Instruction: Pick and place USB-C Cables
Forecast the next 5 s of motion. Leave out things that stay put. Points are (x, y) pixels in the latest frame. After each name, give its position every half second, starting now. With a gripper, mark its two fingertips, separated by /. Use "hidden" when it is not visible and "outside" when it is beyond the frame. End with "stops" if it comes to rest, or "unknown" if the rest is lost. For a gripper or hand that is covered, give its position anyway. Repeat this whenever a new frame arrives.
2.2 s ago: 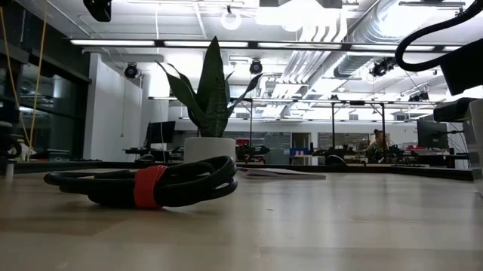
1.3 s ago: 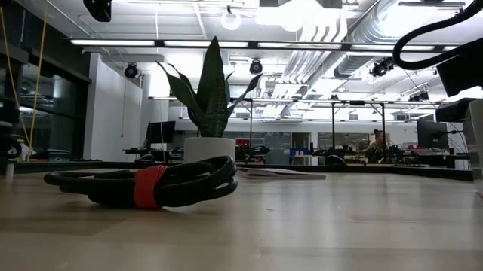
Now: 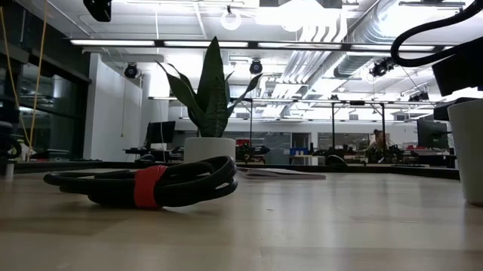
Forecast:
robot's left gripper: outside outside outside outside outside outside outside outside outside outside (51, 90)/(38, 84)
robot's right gripper: outside outside outside outside (412, 29)/(401, 42) (319, 30)/(312, 42) outside outside/(293, 1) outside/(293, 5) outside/(293, 9) outside/(293, 12)

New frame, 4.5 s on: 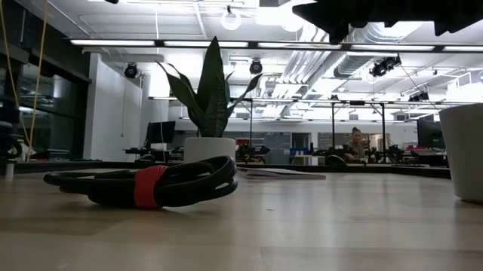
robot's left gripper: outside (42, 94)/(29, 91) outside outside outside outside outside outside outside outside (120, 107)/(120, 107)

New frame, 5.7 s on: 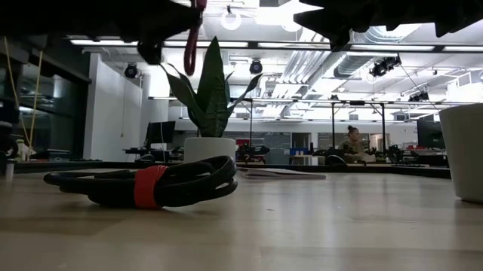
coiled red cable: (195, 23) (204, 24) (212, 24) (218, 23) (220, 21) (220, 21) (221, 21) (248, 28) (291, 27) (336, 23) (335, 22)
robot's left gripper: (198, 20)/(198, 20) (200, 18)/(200, 18) (207, 22)/(207, 22) (221, 18)/(221, 18) (222, 14)/(222, 14) (223, 14)/(223, 14) (222, 16)/(223, 13) (202, 13)/(206, 2) (171, 25)/(171, 14) (169, 17)/(169, 3) (169, 17)/(169, 4)
robot's right gripper: outside/(294, 18) outside/(293, 13) outside outside/(221, 6) outside/(219, 4) outside outside (226, 6)/(227, 6) (303, 19)/(303, 20) (329, 9)/(329, 9) (329, 8)/(329, 9)

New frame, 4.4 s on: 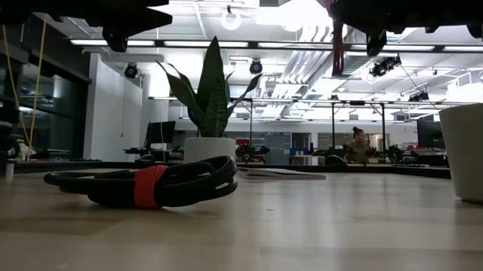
white cup: (469, 152) (469, 152) (469, 152) (469, 152) (469, 152) (469, 152) (469, 152) (469, 152) (472, 151) (478, 149) (480, 146)
coiled red cable: (336, 23) (335, 22) (335, 22) (339, 18) (367, 4) (428, 8) (465, 17) (472, 29) (477, 36) hidden hidden
robot's right gripper: (330, 10)/(330, 10) (329, 8)/(329, 9) (329, 8)/(329, 8) (329, 8)/(329, 8) outside outside outside outside outside outside outside

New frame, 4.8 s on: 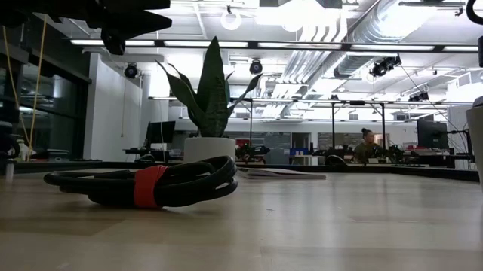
robot's right gripper: outside outside outside outside outside outside (372, 94)/(369, 101) outside outside stops

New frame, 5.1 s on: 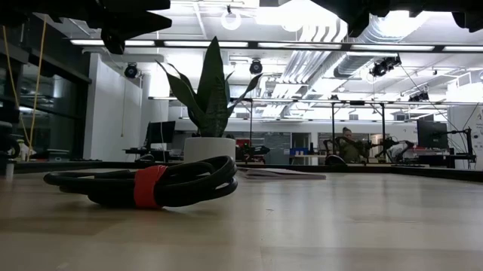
coiled black cable with red strap: (145, 184) (145, 184) (145, 184) (145, 184) (145, 184) (156, 184) (177, 186) (175, 126) (161, 33) (183, 15) (187, 3)
robot's left gripper: (169, 21)/(169, 8) (184, 13)/outside (191, 82)/(174, 66) (184, 156)/(173, 151) (181, 160)/(171, 156) (176, 172)/(166, 174) (180, 190)/(169, 197) (174, 135)/(173, 135) (166, 51)/(166, 51) (189, 29)/(189, 29) (196, 9)/(195, 8)
robot's right gripper: outside outside outside outside/(311, 2) outside/(311, 4) outside/(311, 4) outside/(311, 5) outside/(311, 8) outside/(309, 6) outside/(271, 13) outside

